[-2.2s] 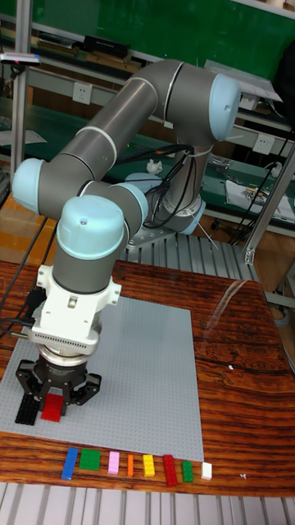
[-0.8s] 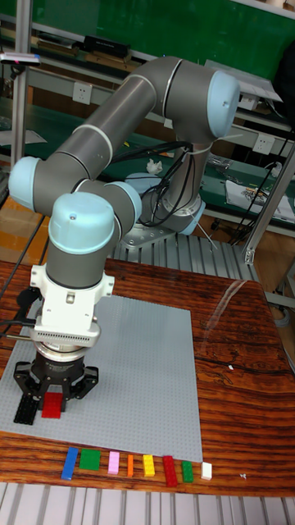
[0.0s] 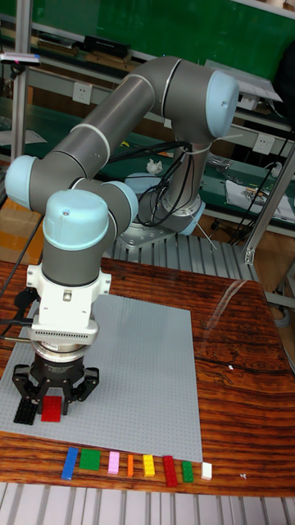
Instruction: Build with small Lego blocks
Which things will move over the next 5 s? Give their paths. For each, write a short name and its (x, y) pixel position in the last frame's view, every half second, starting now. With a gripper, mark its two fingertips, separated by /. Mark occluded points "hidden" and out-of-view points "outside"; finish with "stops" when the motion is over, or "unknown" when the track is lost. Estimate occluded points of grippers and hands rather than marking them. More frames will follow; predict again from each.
wide red Lego plate: (52, 409) (49, 411) (47, 413) (48, 413) (48, 414) (48, 415) (48, 418) (48, 422) (47, 424) (47, 424) (45, 423)
black two-finger gripper: (39, 412)/(65, 413) (36, 414)/(62, 416) (33, 416)/(58, 418) (36, 416)/(52, 419) (39, 418)/(51, 420) (43, 420)/(50, 421) (45, 422)/(49, 423) (45, 426)/(49, 427) (44, 429)/(48, 430) (42, 429)/(46, 431) (38, 427)/(43, 429)

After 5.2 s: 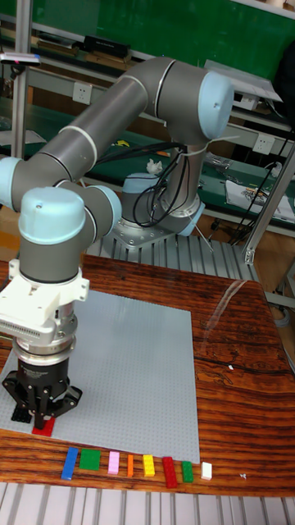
black two-finger gripper: (37, 427)/(41, 428) (38, 425)/(42, 427) (37, 421)/(41, 422) (37, 416)/(41, 417) (37, 411)/(41, 413) (38, 407)/(42, 409) (38, 404)/(42, 406) (44, 412)/(55, 415) (50, 420)/(67, 424) (52, 429)/(73, 434) (53, 439)/(77, 443)

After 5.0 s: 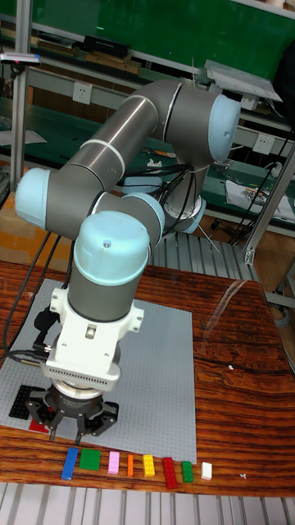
long blue Lego brick: (70, 463) (70, 463) (70, 463) (68, 463) (66, 464) (64, 464) (61, 463) (58, 459) (60, 441) (62, 430) (64, 419)
black two-finger gripper: (53, 439)/(77, 443) (54, 452)/(79, 456) (55, 464)/(80, 468) (55, 469)/(77, 472) (55, 471)/(73, 474) (55, 472)/(69, 475) (53, 472)/(66, 475) (49, 467)/(63, 471) (51, 449)/(65, 453) (53, 438)/(66, 442) (55, 427)/(68, 431)

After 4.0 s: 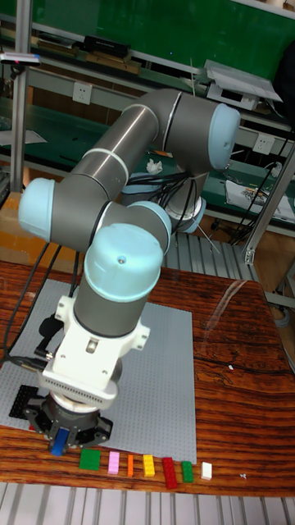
wide red Lego plate: (42, 419) (42, 419) (42, 419) (42, 418) (40, 417) (39, 418) (38, 421) stops
long blue Lego brick: (60, 441) (62, 430) (64, 419) (64, 413) (62, 412) (61, 412) (59, 414) stops
gray Lego baseplate: (102, 370) (102, 370) (102, 370) (102, 369) (101, 368) (99, 368) (96, 369) stops
black Lego plate: (24, 402) (24, 402) (24, 402) (23, 402) (22, 400) (20, 402) (18, 405) (16, 406) stops
black two-finger gripper: (51, 449)/(65, 453) (53, 438)/(66, 442) (55, 427)/(68, 431) (54, 422)/(67, 426) (53, 420)/(66, 424) (52, 421)/(65, 424) (48, 423)/(65, 426) (45, 422)/(65, 425) (51, 421)/(62, 423) (56, 420)/(60, 421) (57, 420)/(61, 421)

